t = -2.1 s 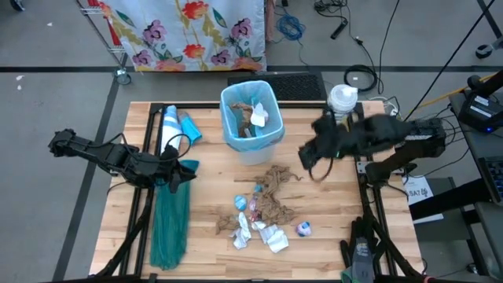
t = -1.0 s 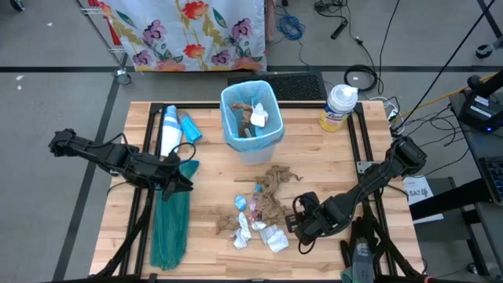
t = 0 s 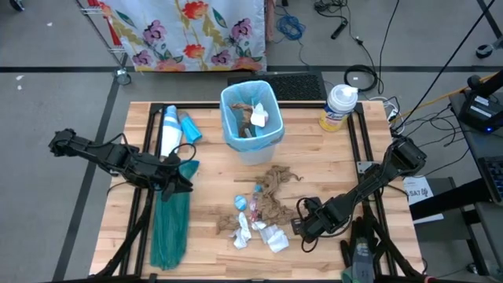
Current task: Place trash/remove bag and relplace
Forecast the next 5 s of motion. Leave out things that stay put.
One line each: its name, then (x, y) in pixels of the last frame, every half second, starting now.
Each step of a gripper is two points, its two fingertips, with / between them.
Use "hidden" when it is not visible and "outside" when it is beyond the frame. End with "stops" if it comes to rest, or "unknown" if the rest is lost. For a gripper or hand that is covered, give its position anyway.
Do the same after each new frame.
robot's left gripper: (193, 187)/(193, 191) (193, 187)/(193, 191) (194, 184)/(194, 188) (196, 175)/(197, 179) (196, 170)/(198, 174) (196, 170)/(198, 174) (196, 177)/(197, 180) (194, 181)/(195, 185) stops
robot's right gripper: (310, 227)/(310, 227) (320, 206)/(320, 206) (299, 152)/(299, 152) (265, 105)/(265, 105) (259, 106)/(261, 103) (272, 119)/(275, 115) (267, 181)/(270, 177) (249, 207)/(250, 203) (242, 217)/(244, 213) (253, 215)/(256, 211) (263, 212)/(270, 206)

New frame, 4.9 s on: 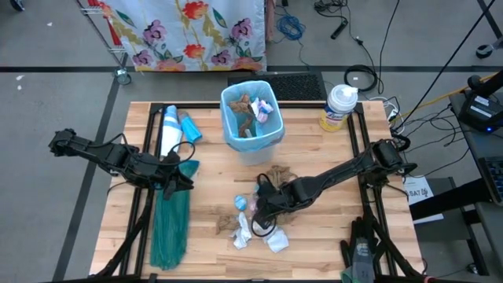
large crumpled brown paper: (274, 210) (275, 210) (276, 210) (276, 210) (276, 209) (276, 207) (276, 206) (277, 203) (279, 197) (281, 190) (276, 162)
crumpled white paper slip: (268, 233) (268, 233) (268, 233) (268, 233) (268, 232) (269, 231) (270, 230) (275, 227) (285, 220) (295, 213) (300, 209)
robot's right gripper: (262, 212)/(268, 206) (265, 210)/(269, 207) (268, 210)/(268, 210) (263, 212)/(268, 208) (266, 208)/(269, 204) (275, 204)/(275, 204) (285, 208)/(287, 204) (279, 218)/(281, 206) (282, 214)/(282, 213) (288, 206)/(288, 206) (277, 168)/(277, 168)

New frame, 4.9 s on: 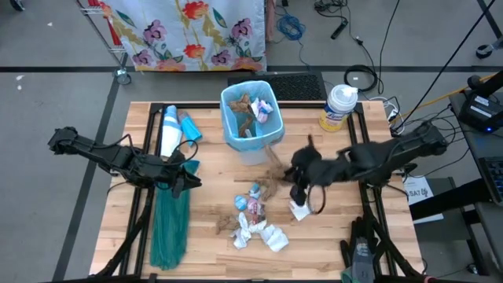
large crumpled brown paper: (278, 167) (265, 124) (254, 105) (247, 113) stops
small crumpled brown paper: (227, 224) (227, 224) (227, 224) (227, 224) (227, 224) (227, 224) (227, 224) (227, 224) (227, 223) (226, 208) (237, 134)
robot's left gripper: (201, 182)/(202, 185) (202, 179)/(203, 182) (203, 172)/(205, 176) (205, 150)/(206, 155) (206, 152)/(207, 156) (215, 191)/(217, 195) (222, 214)/(222, 220) (225, 213)/(224, 219) (224, 218)/(224, 218) (224, 199)/(224, 199) (233, 136)/(233, 136)
robot's right gripper: (280, 175)/(280, 175) (263, 119)/(263, 119) (254, 116)/(255, 115) (259, 114)/(262, 109) (294, 141)/(299, 137) (309, 178)/(314, 172) (305, 214)/(310, 209) (304, 229)/(309, 225) (305, 229)/(309, 224) (306, 225)/(310, 220) (302, 219)/(306, 214)

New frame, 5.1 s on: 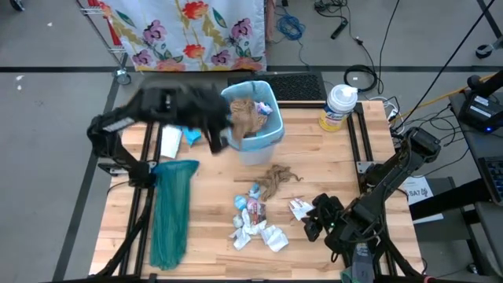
small crumpled brown paper: (238, 124) (250, 97) (256, 113) (257, 114) (257, 114) (257, 116) (256, 119) (255, 122) stops
round light blue wrapper: (240, 203) (240, 203) (240, 203) (240, 203) (240, 203) (240, 203) (240, 203) hidden hidden (226, 181) (221, 142)
robot's left gripper: (233, 126)/(233, 126) (240, 101)/(240, 101) (243, 98)/(246, 102) (240, 120)/(242, 126) (240, 164)/(242, 170) (229, 197)/(233, 202) (236, 199)/(239, 203) (238, 200)/(242, 204) (240, 205)/(240, 206) (223, 184)/(223, 184) (217, 129)/(217, 129)
robot's right gripper: (302, 218)/(306, 214) (298, 208)/(303, 205) (295, 202)/(301, 199) (296, 202)/(301, 199) (297, 207)/(302, 203) (298, 211)/(303, 206) (298, 211)/(303, 207) (296, 212)/(301, 208) (296, 212)/(301, 208) (296, 212)/(301, 207) (295, 208)/(300, 204)

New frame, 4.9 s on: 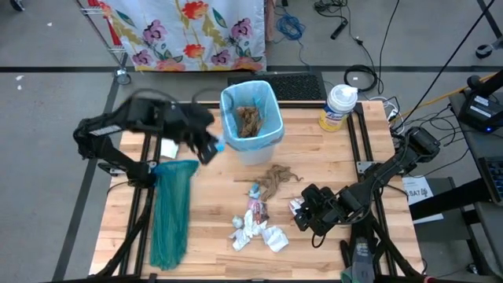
round light blue wrapper: (219, 145) (231, 129) (241, 118) (241, 129) (241, 129) (241, 129) (241, 129) (241, 129) (241, 129) (241, 129) hidden
twisted brown paper: (275, 180) (275, 180) (275, 180) (275, 180) (275, 180) (275, 180) (284, 182) (303, 170) (291, 142) (259, 109) (252, 110)
robot's left gripper: (216, 140)/(216, 140) (231, 112)/(231, 112) (239, 103)/(241, 108) (220, 120)/(221, 127) (190, 145)/(194, 149) (183, 162)/(187, 165) (192, 161)/(196, 164) (200, 164)/(204, 168) (203, 163)/(207, 167) stops
robot's right gripper: (296, 210)/(301, 205) (289, 198)/(295, 195) (287, 191)/(293, 189) (281, 188)/(286, 184) (279, 181)/(284, 177) (271, 180)/(275, 177) (284, 181)/(284, 180) (312, 171)/(312, 171) (307, 126)/(307, 126) (267, 97)/(267, 97) (250, 102)/(254, 98)

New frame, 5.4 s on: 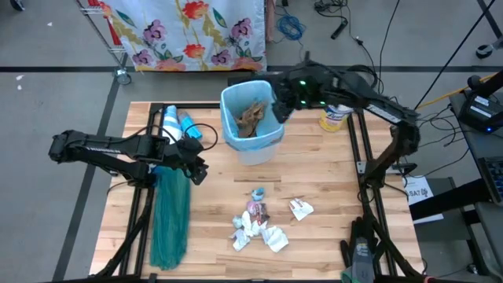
robot's right gripper: (273, 105)/(280, 100) (303, 140)/(310, 134) (308, 192)/(315, 187) (306, 208)/(311, 203) (305, 209)/(310, 204) (303, 209)/(303, 209) (301, 206)/(301, 206) (297, 211)/(300, 203) (290, 212)/(294, 193) (285, 211)/(288, 203) (288, 194)/(288, 194)

